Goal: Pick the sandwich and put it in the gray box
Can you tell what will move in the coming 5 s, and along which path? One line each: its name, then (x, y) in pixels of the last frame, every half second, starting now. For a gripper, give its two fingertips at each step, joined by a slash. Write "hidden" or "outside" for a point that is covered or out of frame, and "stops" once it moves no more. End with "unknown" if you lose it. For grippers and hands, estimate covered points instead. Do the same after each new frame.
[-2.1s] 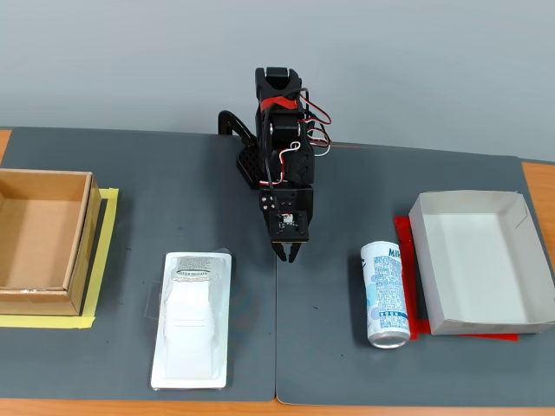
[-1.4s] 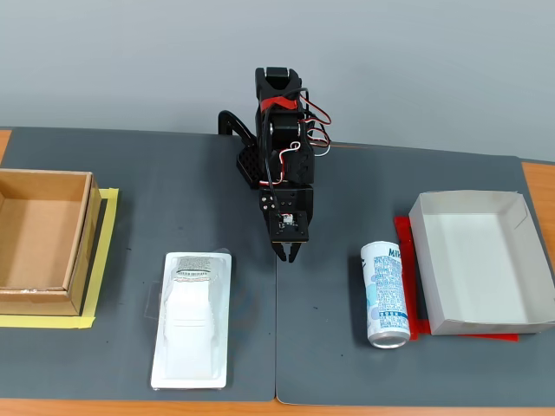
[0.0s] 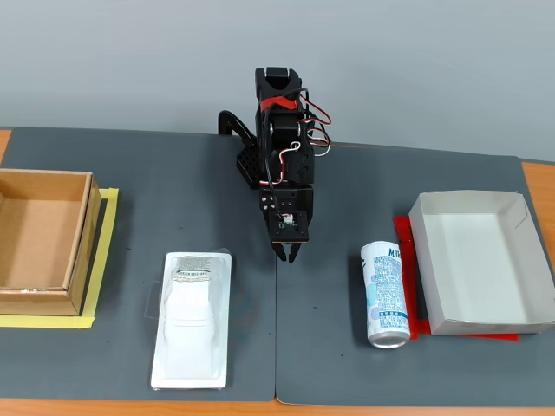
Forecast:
gripper: (288, 262)/(287, 262) (288, 262)/(287, 262) (288, 262)/(287, 262) (292, 247)/(292, 247) (296, 236)/(296, 236) (267, 218)/(267, 218) (236, 200)/(236, 200) (212, 212)/(185, 203) (214, 238)/(156, 238) (224, 259)/(156, 267) (235, 274)/(168, 283)

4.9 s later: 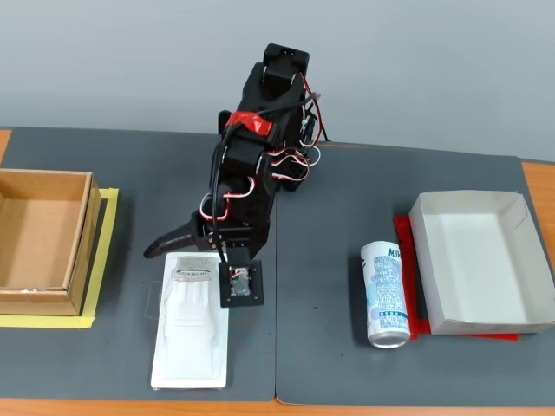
white wrapped sandwich with orange label: (192, 320) (192, 320) (192, 320) (192, 320) (193, 320) (194, 320) (196, 320) (214, 325) (237, 331) (266, 333) (391, 271)
gripper: (236, 269)/(169, 279) (231, 288)/(164, 299) (231, 296)/(166, 308) (230, 302)/(167, 315) (230, 303)/(173, 315) (227, 306)/(201, 311) (228, 306)/(208, 309) (227, 306)/(215, 308) (233, 305)/(224, 307) (272, 294)/(264, 296) (384, 248)/(379, 252)

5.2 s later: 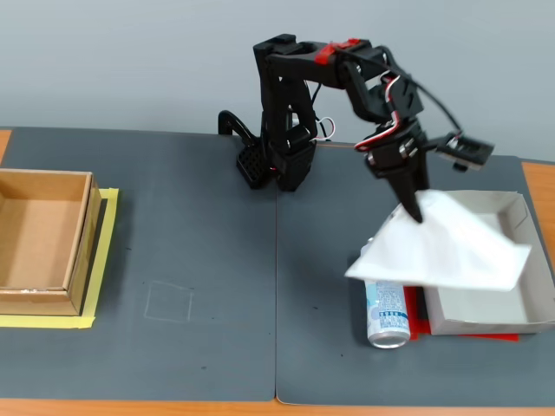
white wrapped sandwich with orange label: (441, 246) (498, 180) (515, 195) (519, 219) (514, 227) (505, 237) (491, 257) stops
gripper: (423, 218)/(421, 222) (483, 154)/(485, 158) (511, 164)/(510, 171) (512, 182)/(508, 189) (508, 186)/(502, 195) (509, 186)/(500, 198) (509, 186)/(492, 209) (446, 214)/(435, 223) (327, 233)/(327, 233) (288, 248)/(288, 248) (280, 260)/(280, 260)

